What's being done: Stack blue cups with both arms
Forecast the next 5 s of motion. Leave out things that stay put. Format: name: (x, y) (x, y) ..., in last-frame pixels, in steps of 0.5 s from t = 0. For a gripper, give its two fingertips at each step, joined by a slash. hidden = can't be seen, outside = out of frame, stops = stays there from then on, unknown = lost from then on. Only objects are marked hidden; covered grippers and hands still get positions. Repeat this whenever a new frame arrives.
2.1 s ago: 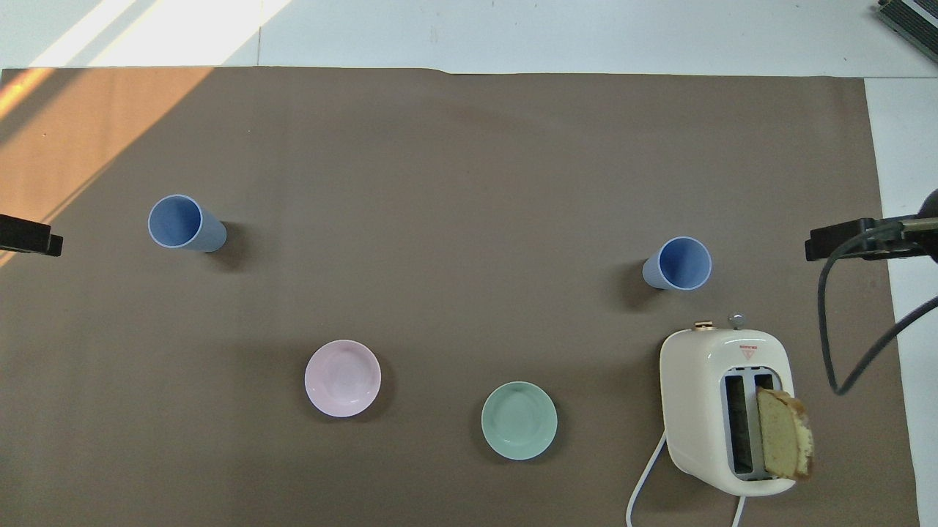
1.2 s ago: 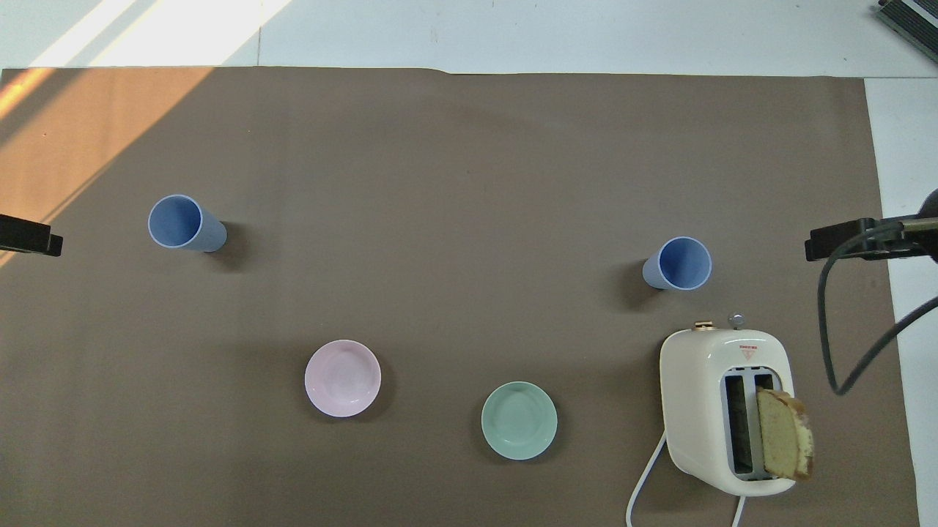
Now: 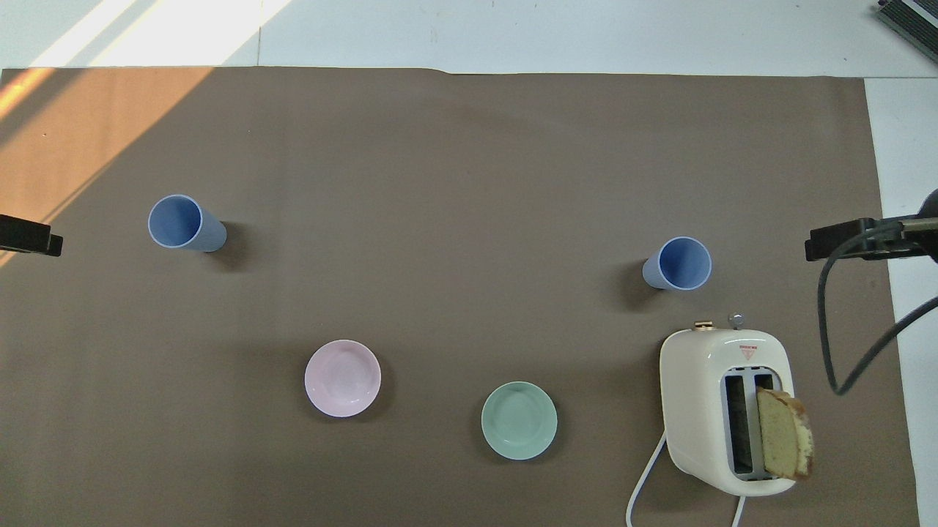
robot's left gripper: (49, 244)/outside (49, 244)/outside (49, 245)/outside (50, 244)/outside (50, 244)/outside (55, 242)/outside (69, 221)/outside (115, 217)/(45, 210) (148, 216)/(87, 208) (150, 215)/(97, 209) (170, 217)/(126, 212)

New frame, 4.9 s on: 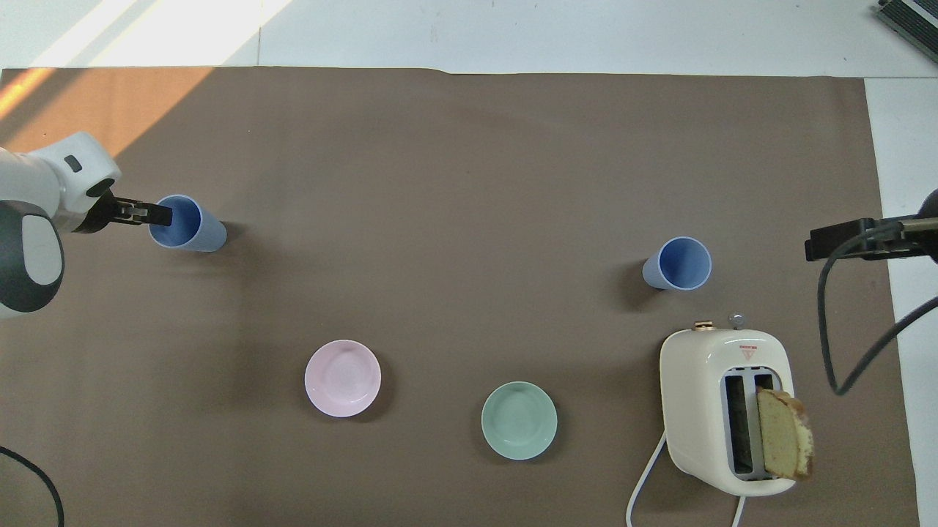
blue cup: (186, 224) (187, 222) (210, 213) (314, 215) (408, 245) (459, 266) stops
robot's left gripper: (164, 216)/(117, 211) (175, 222)/(163, 221) (176, 205)/(173, 205) (297, 212)/(295, 212) (390, 245)/(387, 245) (442, 262)/(430, 262) (430, 231)/(374, 237) (289, 225)/(222, 229) (139, 235)/(68, 230) (72, 233)/outside (65, 234)/outside
robot's right gripper: (900, 248)/(813, 250) (900, 248)/(813, 250) (897, 247)/(811, 251) (897, 247)/(810, 251) (896, 247)/(810, 251) (896, 247)/(810, 251) (894, 252)/(808, 255) (834, 263)/(762, 265) (771, 264)/(711, 266) (737, 261)/(684, 262) (705, 266)/(681, 268)

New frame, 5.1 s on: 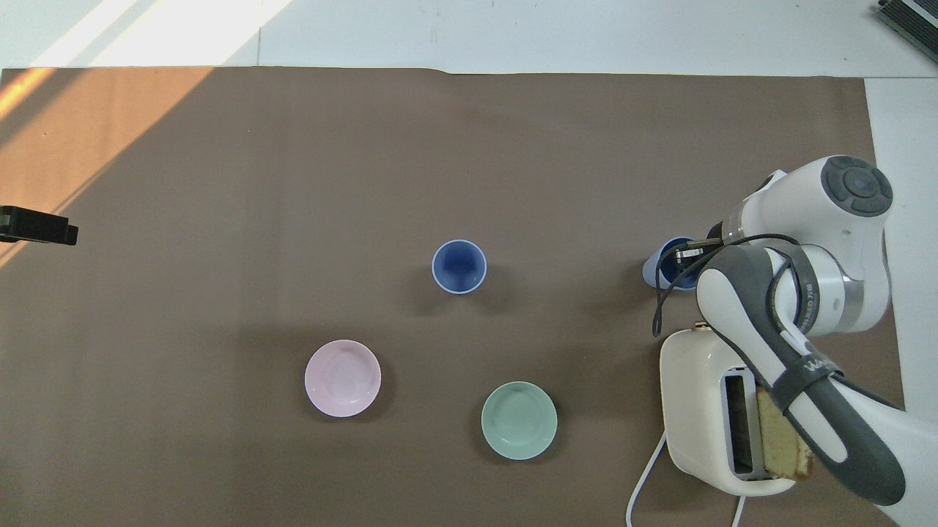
blue cup: (677, 265) (693, 241) (667, 214) (543, 220) (469, 245) (458, 252) (459, 257) stops
robot's right gripper: (701, 266)/(683, 267) (713, 244)/(711, 244) (688, 220)/(686, 220) (564, 225)/(561, 225) (506, 250)/(504, 249) (488, 257)/(485, 256) (492, 266)/(490, 266) (489, 264)/(486, 264) (517, 259)/(468, 257) (628, 225)/(558, 221) (788, 218)/(705, 222)

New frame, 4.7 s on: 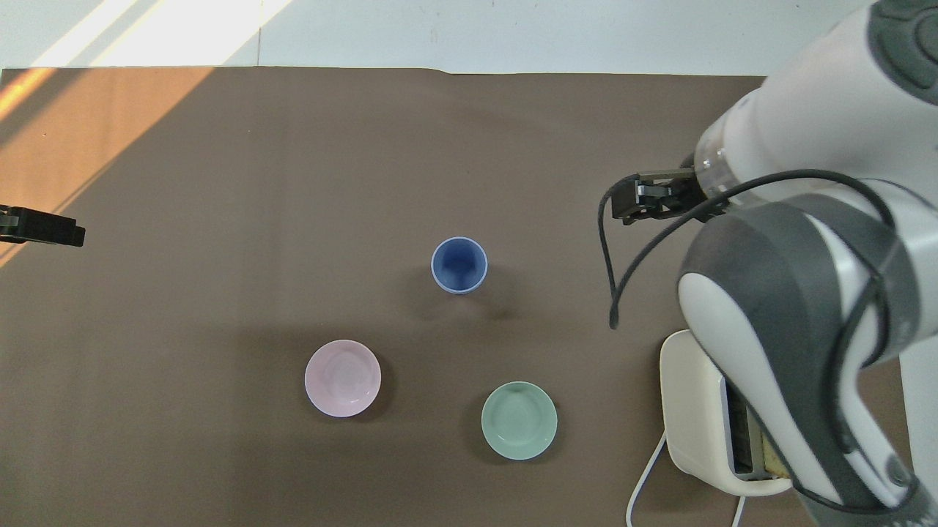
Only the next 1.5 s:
robot's right gripper: (703, 216)/(627, 216) (858, 213)/(771, 217) (883, 226)/(796, 229) (880, 232)/(798, 230)

